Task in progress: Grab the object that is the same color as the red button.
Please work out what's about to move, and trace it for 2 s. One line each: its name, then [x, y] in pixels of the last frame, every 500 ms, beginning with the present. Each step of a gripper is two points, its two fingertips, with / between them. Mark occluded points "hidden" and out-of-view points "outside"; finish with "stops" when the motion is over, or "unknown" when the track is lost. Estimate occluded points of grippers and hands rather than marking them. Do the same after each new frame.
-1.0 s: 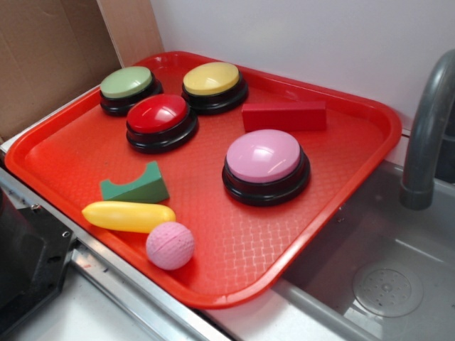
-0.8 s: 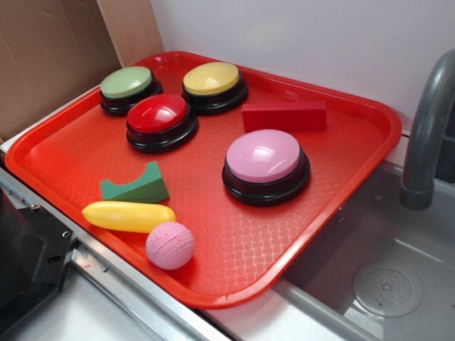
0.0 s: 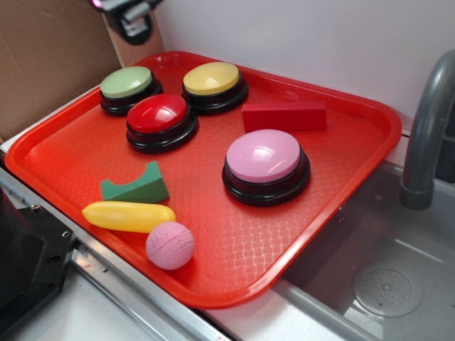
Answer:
robot's right gripper: [115, 5]/[142, 27] [218, 41]/[239, 69] [270, 86]/[286, 113] [285, 103]/[302, 129] [287, 107]/[297, 122]

